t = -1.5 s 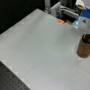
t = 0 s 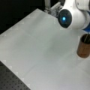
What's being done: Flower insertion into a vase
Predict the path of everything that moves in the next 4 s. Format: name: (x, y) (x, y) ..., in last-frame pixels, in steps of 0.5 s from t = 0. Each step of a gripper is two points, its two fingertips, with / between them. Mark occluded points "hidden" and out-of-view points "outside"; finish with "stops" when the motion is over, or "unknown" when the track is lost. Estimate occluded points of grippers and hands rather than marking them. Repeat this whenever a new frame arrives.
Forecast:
red flower with green stem: (88, 34) (88, 37) (88, 38) (87, 36) (84, 36) (81, 35) (80, 33) (79, 31) (79, 29)
gripper: outside outside outside (88, 28)/outside (84, 26)/outside (78, 26)/outside (70, 25)/(83, 34) (59, 23)/(71, 33) (42, 21)/(54, 30)

